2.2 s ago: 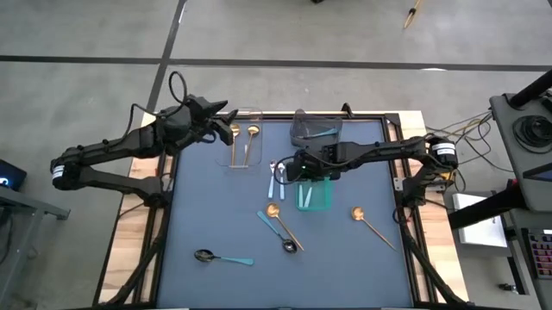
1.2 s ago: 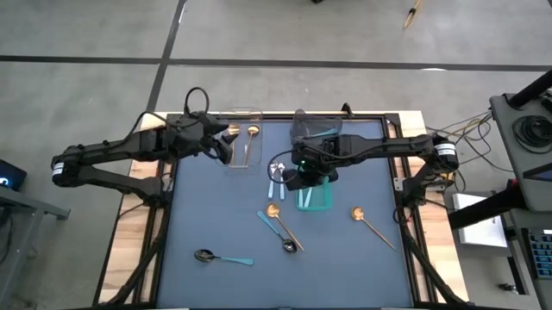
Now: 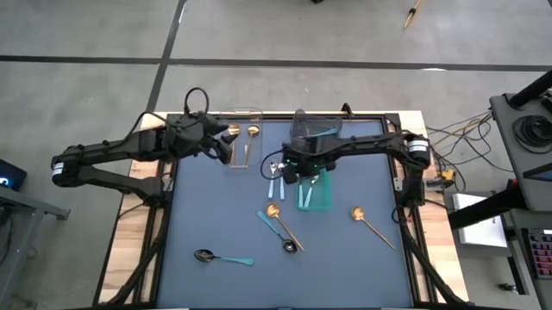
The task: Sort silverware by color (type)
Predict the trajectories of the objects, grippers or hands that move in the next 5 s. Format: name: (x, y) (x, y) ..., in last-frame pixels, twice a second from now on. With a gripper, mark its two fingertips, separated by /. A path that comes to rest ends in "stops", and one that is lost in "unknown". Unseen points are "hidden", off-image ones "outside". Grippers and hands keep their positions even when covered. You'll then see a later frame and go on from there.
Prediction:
black spoon with teal handle: (223, 258) (223, 258) (223, 258) (223, 258) (223, 258) (223, 258) (222, 254) (220, 246) (220, 222) (224, 171) (235, 134)
robot's left gripper: (229, 127)/(237, 135) (214, 175)/(219, 183) (209, 225)/(209, 236) (216, 248)/(215, 260) (220, 251)/(219, 263) (222, 253)/(220, 265) (219, 252)/(219, 257) (216, 253)/(216, 254) (215, 230)/(215, 230) (221, 174)/(221, 174) (231, 119)/(231, 119)
robot's right gripper: (303, 175)/(303, 175) (302, 168)/(303, 168) (303, 168)/(303, 168) (298, 164)/(298, 164) (294, 165)/(294, 165) (294, 166)/(294, 166) (294, 166)/(294, 166) (293, 164)/(293, 164) (285, 150)/(285, 150) (281, 130)/(281, 129) (277, 121)/(277, 121)

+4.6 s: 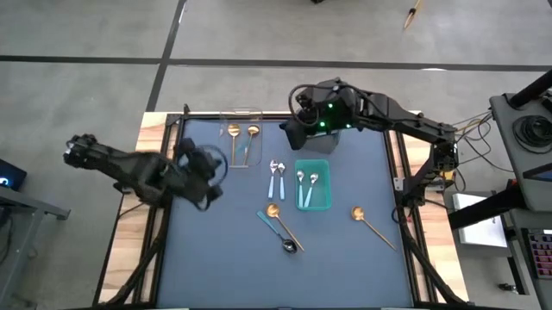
black spoon with teal handle: (224, 161) (238, 128) (252, 107) (265, 107) (267, 107) (269, 107) (269, 107) (278, 103) (307, 90) (318, 91) (320, 96)
robot's left gripper: (222, 161)/(222, 161) (235, 114)/(235, 114) (252, 110)/(252, 110) (263, 112)/(263, 112) (265, 113)/(265, 113) (266, 114)/(266, 114) (265, 113)/(266, 114) (258, 105)/(265, 112) (239, 89)/(247, 94) (232, 87)/(240, 92) (231, 86)/(239, 91)
robot's right gripper: (280, 127)/(280, 127) (274, 117)/(274, 117) (266, 106)/(268, 103) (266, 103)/(271, 96) (267, 92)/(274, 85) (270, 89)/(270, 88) (270, 88)/(270, 88) (278, 83)/(278, 83) (306, 71)/(306, 71) (318, 72)/(318, 72) (327, 80)/(327, 80)

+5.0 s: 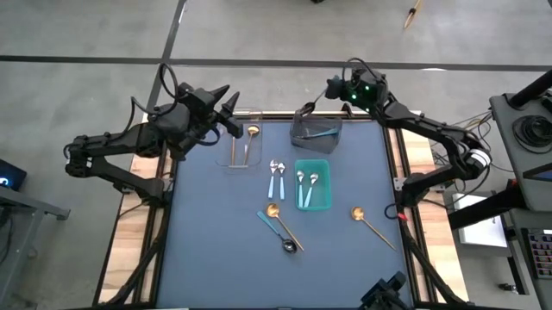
black spoon with teal handle: (320, 96) (321, 104) (319, 111) (317, 117) (316, 122) (314, 125) (312, 129) stops
robot's right gripper: (327, 80)/(327, 80) (329, 87)/(329, 87) (324, 95)/(324, 95) (324, 98)/(324, 98) (321, 102)/(321, 102) (319, 106)/(319, 106) (316, 110)/(316, 110) (316, 111)/(316, 111) stops

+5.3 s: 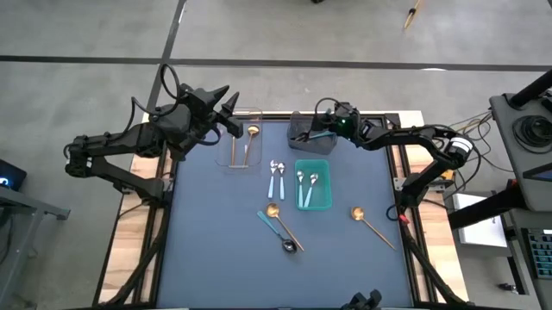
robot's left gripper: (230, 86)/(238, 91) (230, 86)/(238, 91) (230, 86)/(238, 91) (230, 86)/(238, 91) (230, 86)/(238, 91) (230, 87)/(238, 91) (231, 90)/(239, 95) (253, 111)/(259, 118) (268, 125)/(274, 131) (284, 148)/(290, 150) (292, 167)/(298, 168)
robot's right gripper: (315, 114)/(320, 114) (315, 117)/(322, 117) (317, 120)/(325, 120) (318, 124)/(326, 124) (318, 129)/(325, 130) (318, 126)/(325, 128) (308, 133)/(312, 133) (303, 181)/(305, 181) (326, 223)/(331, 220) (347, 219)/(352, 213) (347, 218)/(351, 212)

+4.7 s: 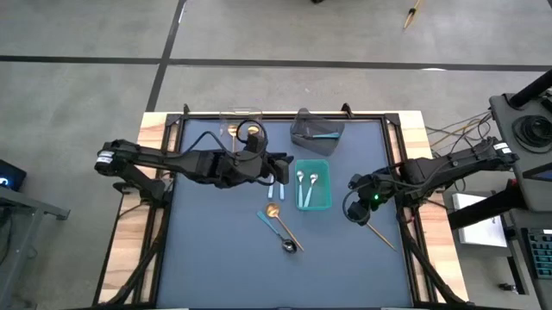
robot's left gripper: (287, 154)/(293, 157) (296, 183)/(301, 184) (296, 199)/(302, 201) (285, 207)/(288, 211) (281, 217)/(282, 222) (276, 220)/(277, 225) (266, 201)/(267, 206) (247, 166)/(250, 171) (255, 171)/(256, 176) (248, 163)/(250, 167) (247, 158)/(249, 163)
robot's right gripper: (347, 218)/(352, 212) (347, 218)/(351, 212) (345, 218)/(349, 212) (341, 218)/(346, 212) (340, 218)/(346, 213) (362, 217)/(370, 212) (364, 218)/(371, 212) (362, 221)/(368, 213) (361, 222)/(367, 214) (362, 225)/(368, 216) (361, 224)/(364, 219)

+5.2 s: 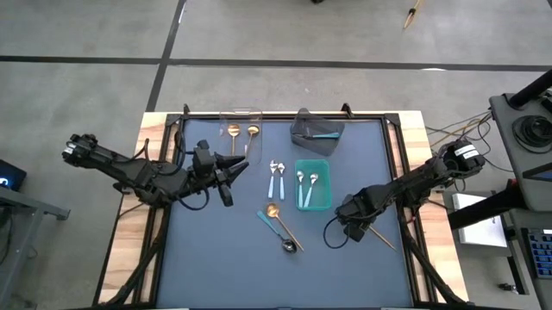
gold spoon: (372, 228) (367, 224) hidden hidden (289, 148) (283, 144) (278, 137) (277, 133) (274, 124) (271, 114) (267, 102)
robot's left gripper: (246, 158)/(249, 162) (248, 158)/(250, 162) (249, 151)/(251, 155) (249, 148)/(251, 152) (249, 148)/(251, 152) (248, 146)/(253, 153) (262, 146)/(272, 155) (270, 130)/(279, 137) (273, 129)/(277, 132) (275, 124)/(275, 124) (263, 117)/(263, 117)
robot's right gripper: (361, 223)/(362, 221) (361, 218)/(361, 218) (350, 196)/(350, 196) (328, 163)/(328, 162) (297, 151)/(297, 151) (282, 138)/(282, 138) (278, 129)/(278, 129) (277, 127)/(277, 126) (276, 121)/(276, 121) (275, 121)/(278, 117) (294, 108)/(299, 103)

